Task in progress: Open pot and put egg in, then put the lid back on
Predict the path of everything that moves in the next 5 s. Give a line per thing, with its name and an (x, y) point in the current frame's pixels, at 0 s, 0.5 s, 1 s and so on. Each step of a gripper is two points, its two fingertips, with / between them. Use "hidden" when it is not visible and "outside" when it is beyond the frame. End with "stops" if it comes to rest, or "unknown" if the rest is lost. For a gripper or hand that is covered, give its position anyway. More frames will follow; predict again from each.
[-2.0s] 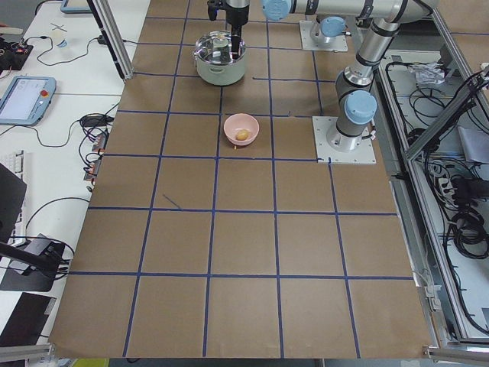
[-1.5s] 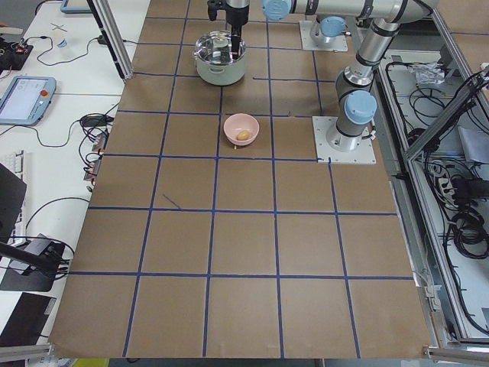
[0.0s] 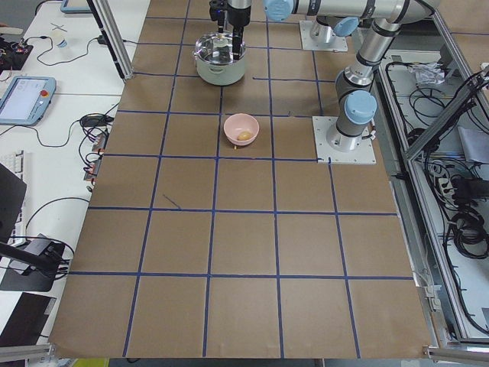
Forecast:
glass pot lid: (219, 47) (219, 47) (219, 47) (219, 47) (219, 47) (219, 47) (221, 34) (223, 18) (226, 2) hidden hidden
robot's left gripper: (236, 60)/(238, 45) (236, 62)/(237, 46) (238, 85)/(239, 69) (239, 115)/(240, 99) (240, 128)/(241, 112) (243, 135)/(244, 119) (246, 137)/(246, 121) (246, 138)/(246, 122) (246, 140)/(246, 124) (246, 141)/(246, 126) (246, 141)/(245, 129)
robot's right gripper: (221, 32)/(222, 22) (221, 41)/(223, 30) (221, 44)/(223, 33) (220, 44)/(222, 34) (221, 45)/(222, 37) (221, 44)/(221, 38) (220, 40)/(220, 34) (219, 20)/(220, 14) outside outside outside

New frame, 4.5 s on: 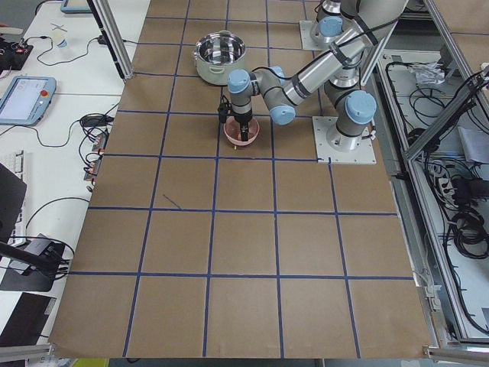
brown egg: (244, 136) (243, 136) (243, 136) (242, 134) (234, 122) (228, 106) (219, 81) (216, 58) (217, 57) (219, 61) (219, 61)
robot's left gripper: (246, 141)/(246, 126) (246, 141)/(245, 129) (245, 139)/(245, 131) (244, 139)/(244, 131) (236, 130)/(236, 122) (230, 110)/(230, 102) (214, 76)/(214, 68) (215, 54)/(215, 48) (217, 62)/(218, 56) (220, 64)/(221, 58) (219, 60)/(221, 50)

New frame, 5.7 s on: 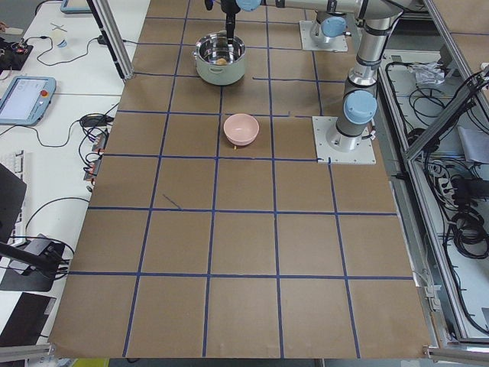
glass pot lid: (228, 0) (230, 9) (226, 24) (222, 38) (222, 42) stops
robot's left gripper: (230, 44)/(230, 30) (232, 47)/(234, 33) (232, 54)/(236, 38) stops
robot's right gripper: outside (230, 5)/outside (224, 26)/(224, 21) (222, 36)/(223, 30) (223, 38)/(223, 32) (225, 40)/(225, 34) (223, 40)/(223, 34) (223, 41)/(223, 35) (222, 40)/(222, 34) (222, 40)/(222, 32) (212, 16)/(214, 8)

